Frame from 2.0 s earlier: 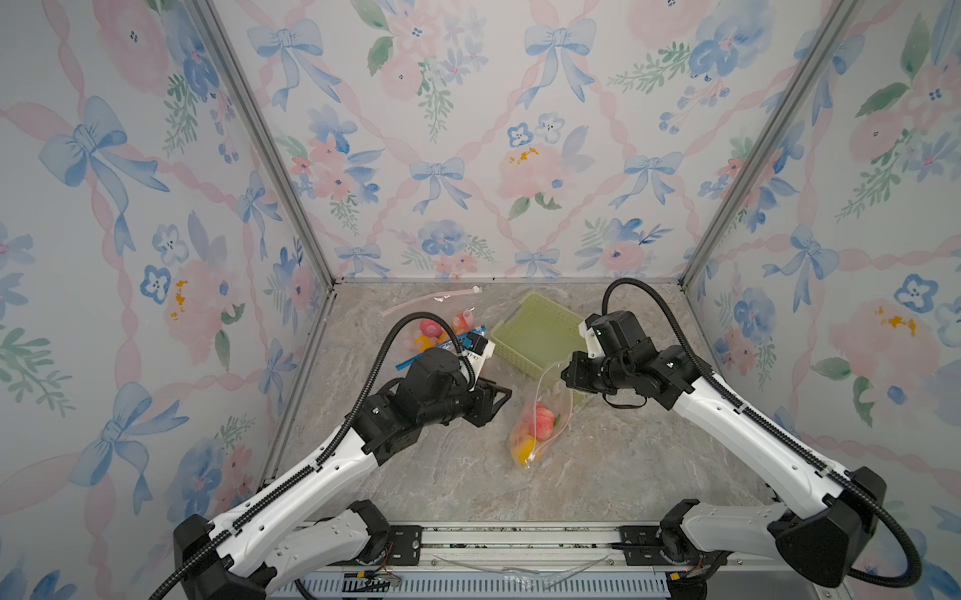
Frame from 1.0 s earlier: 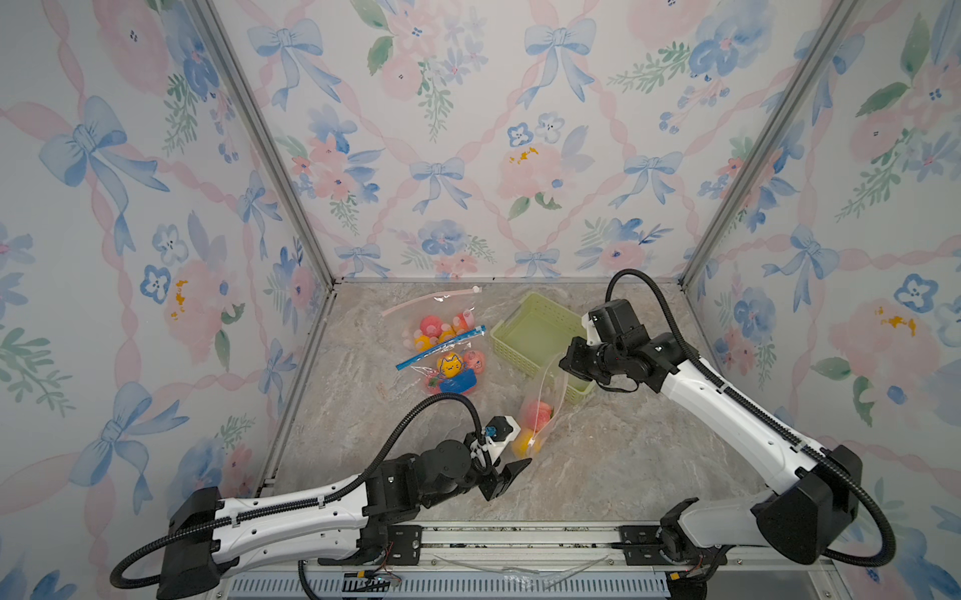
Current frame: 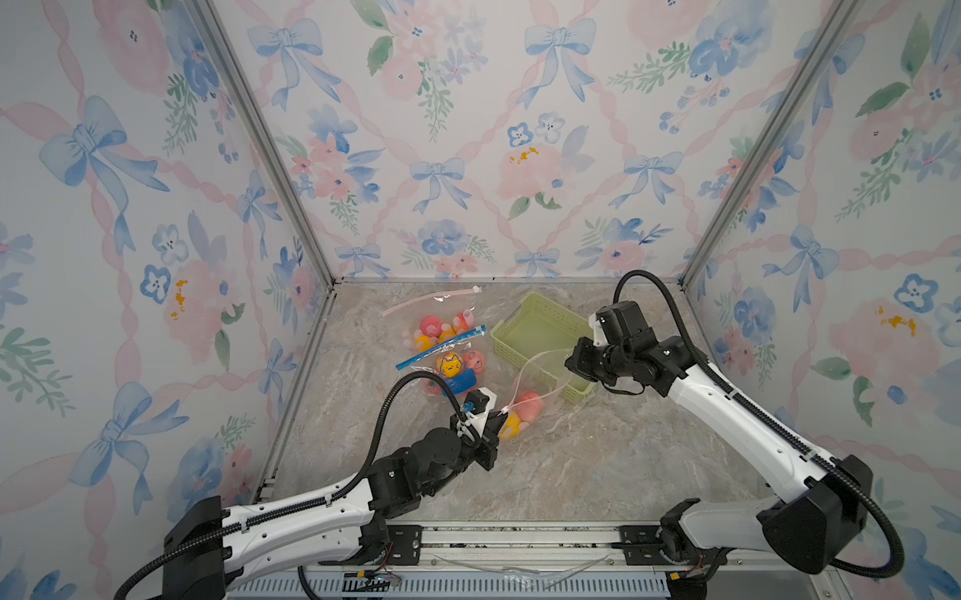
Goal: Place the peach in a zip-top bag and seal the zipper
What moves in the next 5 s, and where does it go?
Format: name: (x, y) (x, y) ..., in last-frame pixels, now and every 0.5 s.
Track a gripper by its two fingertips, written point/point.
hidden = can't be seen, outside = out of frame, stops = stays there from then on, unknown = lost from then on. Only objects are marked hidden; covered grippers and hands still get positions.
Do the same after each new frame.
pink peach: (527, 405) (540, 412) (548, 417) (551, 412) (543, 409) stops
robot's left gripper: (506, 414)/(508, 415) (509, 409)/(510, 410) (515, 414)/(515, 415) (514, 406)/(515, 406) (511, 394)/(511, 394) stops
robot's right gripper: (567, 363)/(567, 363) (574, 369)/(574, 370) (580, 379)/(580, 379) (577, 370)/(589, 372) (519, 382)/(528, 369) (511, 396)/(515, 380) stops

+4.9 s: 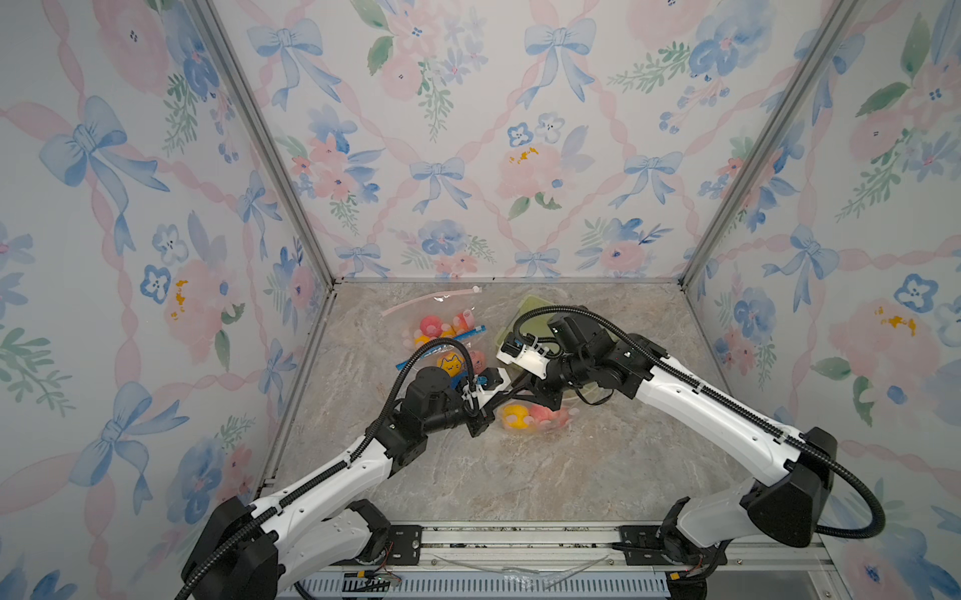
clear zip-top bag with pink zipper: (538, 403) (539, 403) (536, 407) (532, 410) (519, 402) (517, 397) (531, 389) (544, 382) stops
pink peach: (541, 408) (541, 409) (536, 415) (532, 420) (518, 408) (515, 403) (530, 394) (543, 387) stops
yellow toy: (515, 415) (515, 412) (510, 415) (504, 418) (490, 408) (485, 403) (501, 393) (516, 385) stops
robot's left gripper: (511, 396)/(511, 396) (510, 394)/(511, 395) (506, 389)/(506, 389) (491, 378)/(491, 379) (472, 372)/(472, 373) (464, 368)/(465, 369) (493, 365)/(493, 365) (504, 363)/(504, 363) (501, 349)/(517, 354) (481, 334)/(514, 343) (366, 356)/(404, 342)
robot's right gripper: (511, 395)/(514, 387) (513, 392)/(514, 388) (518, 388)/(519, 385) (540, 382)/(542, 379) (557, 383)/(559, 380) (576, 383)/(578, 380) (592, 377)/(594, 374) (599, 388)/(602, 386) (583, 384)/(605, 373) (582, 361)/(613, 349) (653, 360)/(699, 370)

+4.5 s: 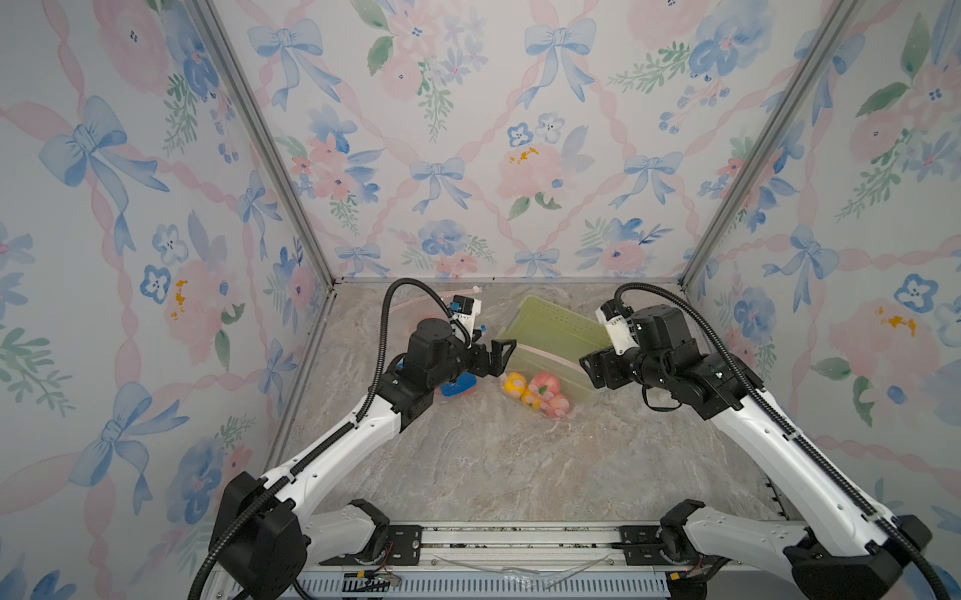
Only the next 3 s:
robot's left gripper: (481, 334)/(514, 343) (366, 356)/(404, 342) (339, 403)/(374, 382) (356, 390)/(394, 382) (363, 375)/(400, 372) (381, 364)/(416, 366) (377, 365)/(413, 366)
robot's right gripper: (582, 361)/(613, 348) (653, 360)/(699, 370) (659, 395)/(700, 412) (654, 386)/(694, 399) (634, 366)/(671, 373) (626, 358)/(661, 363) (625, 359)/(660, 364)

